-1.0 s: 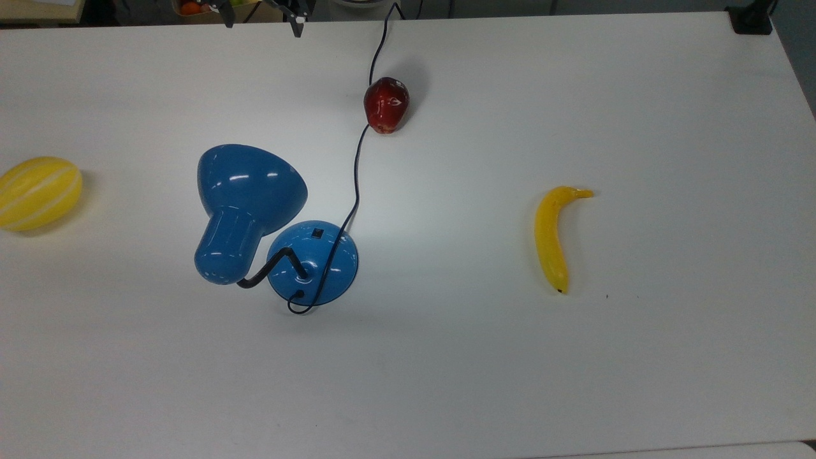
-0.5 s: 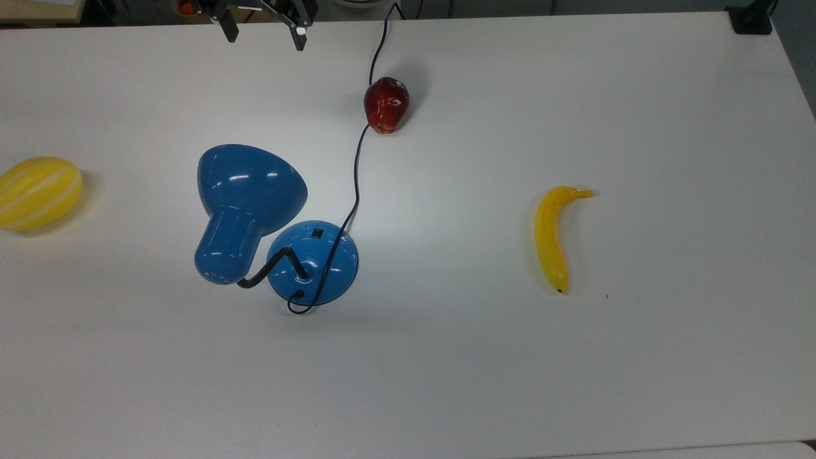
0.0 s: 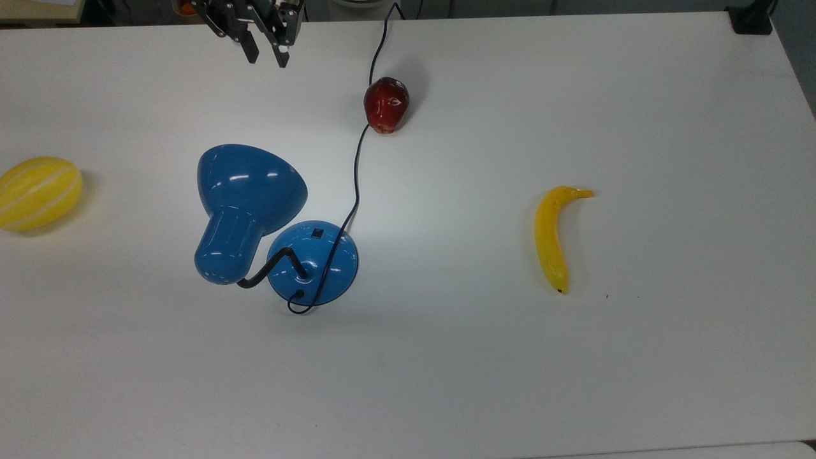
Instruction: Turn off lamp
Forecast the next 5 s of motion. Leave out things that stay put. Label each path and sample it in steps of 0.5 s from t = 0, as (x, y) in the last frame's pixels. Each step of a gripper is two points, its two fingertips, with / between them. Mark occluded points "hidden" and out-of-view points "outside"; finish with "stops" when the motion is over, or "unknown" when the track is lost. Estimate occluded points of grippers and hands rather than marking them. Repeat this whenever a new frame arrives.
black robot gripper: (252, 61)/(283, 66) (267, 119)/(275, 122) (286, 184)/(292, 186) (307, 222)/(313, 223) (313, 236)/(319, 237) (312, 237)/(319, 238) (313, 234)/(320, 235) (315, 226)/(322, 227) (316, 223)/(323, 224) (312, 179)/(319, 180) (279, 56)/(306, 60)

